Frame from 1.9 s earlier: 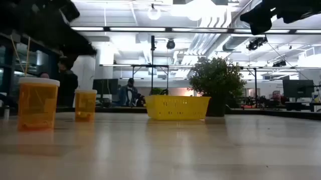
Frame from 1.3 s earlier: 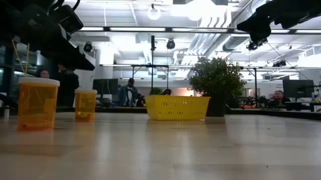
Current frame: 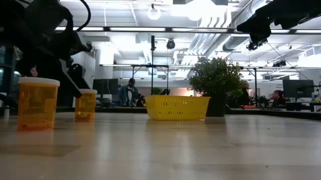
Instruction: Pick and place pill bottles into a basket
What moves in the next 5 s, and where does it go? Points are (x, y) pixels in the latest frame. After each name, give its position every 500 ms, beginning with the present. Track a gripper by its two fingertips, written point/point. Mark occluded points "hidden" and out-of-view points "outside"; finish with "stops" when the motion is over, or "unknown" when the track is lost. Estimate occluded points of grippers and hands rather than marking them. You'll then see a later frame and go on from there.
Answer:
orange pill bottle with white cap: (85, 105) (85, 105) (85, 105) (86, 105) (93, 96) (115, 72) (134, 64) (147, 73) (160, 81) (162, 93) (162, 98)
robot's left gripper: (93, 97)/(81, 98) (94, 101)/(83, 105) (94, 103)/(83, 107) (94, 102)/(86, 105) (99, 96)/(92, 98) (123, 62)/(120, 59) (148, 65)/(148, 62) (164, 77)/(165, 76) (165, 80)/(165, 79) (167, 90)/(167, 89) (167, 95)/(167, 94)
robot's right gripper: (256, 12)/(237, 26) (256, 13)/(238, 27) (257, 15)/(238, 29) (257, 15)/(238, 29) (256, 15)/(238, 29) (247, 19)/(234, 32) (239, 25)/(231, 35) (239, 25)/(231, 36) (239, 25)/(232, 36) stops

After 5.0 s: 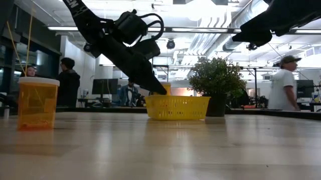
orange pill bottle with white cap: (162, 98) (162, 98) (162, 98) (163, 99) (165, 105) stops
robot's left gripper: (167, 95)/(167, 94) (167, 94)/(167, 93) (167, 94)/(167, 94) (167, 95)/(166, 94) (168, 94)/(166, 94) (156, 86)/(152, 80) (96, 71)/(82, 63) (87, 57)/(67, 53) (107, 43)/(96, 45) (81, 55)/(54, 56) (63, 63)/(28, 61)
robot's right gripper: (240, 28)/(232, 38) (240, 28)/(232, 38) (240, 28)/(232, 38) (240, 28)/(232, 38) (240, 28)/(232, 38) (240, 28)/(232, 38) (240, 29)/(232, 39) (241, 31)/(233, 41) (243, 33)/(234, 43) stops

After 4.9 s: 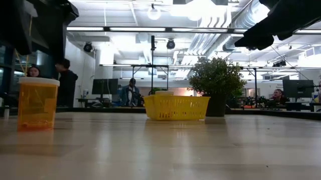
orange pill bottle with white cap: (38, 104) (41, 104) (42, 104) (42, 104) (42, 104) (41, 104) (43, 104) (54, 103) (64, 102) (84, 88) (112, 71)
robot's left gripper: (64, 61)/(29, 58) (65, 86)/(37, 92) (63, 95)/(31, 100) (60, 96)/(20, 101) (62, 96)/(23, 101) (65, 101)/(26, 110) (60, 102)/(35, 108) (61, 102)/(36, 108) (78, 101)/(60, 104) (82, 100)/(66, 102) (123, 72)/(115, 67)

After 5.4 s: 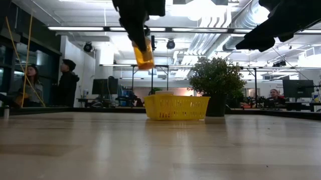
orange pill bottle with white cap: (143, 53) (150, 67) (156, 81) (167, 91) (177, 100) (184, 106) stops
robot's left gripper: (146, 56)/(144, 51) (157, 61)/(157, 57) (158, 80)/(158, 78) (158, 83)/(159, 81) (159, 88)/(159, 86) (148, 87)/(147, 85) (135, 37)/(131, 30) (83, 9)/outside outside (74, 1)/outside (13, 17)/outside
robot's right gripper: (244, 37)/(236, 46) (244, 37)/(236, 46) (244, 37)/(236, 46) (245, 38)/(236, 47) (245, 39)/(236, 48) (245, 39)/(236, 48) (243, 40)/(236, 48) (240, 8)/(230, 22) (231, 20)/(224, 33) (228, 23)/(222, 35) (228, 20)/(222, 33)

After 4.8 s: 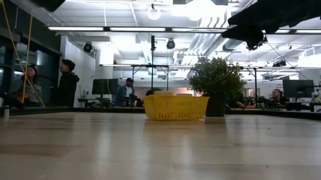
robot's left gripper: (58, 3)/outside outside outside outside outside outside outside outside outside outside outside

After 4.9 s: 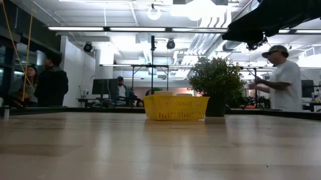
orange pill bottle with white cap: hidden hidden hidden (70, 70) (117, 66) (149, 69) (152, 78) (153, 85) (155, 97) (156, 104) (157, 105)
robot's left gripper: outside outside outside (92, 78)/(74, 71) (135, 71)/(128, 68) (152, 73)/(147, 72) (153, 82)/(150, 82) (154, 89)/(150, 89) (153, 94)/(149, 95) (154, 92)/(150, 93) (147, 77)/(145, 74)
robot's right gripper: (228, 26)/(222, 36) (228, 26)/(222, 36) (228, 26)/(222, 36) (228, 26)/(222, 36) (228, 26)/(222, 36) (229, 28)/(222, 38) (229, 31)/(223, 39) (229, 32)/(223, 40) (229, 32)/(223, 41) (229, 33)/(223, 41) (230, 35)/(224, 43)

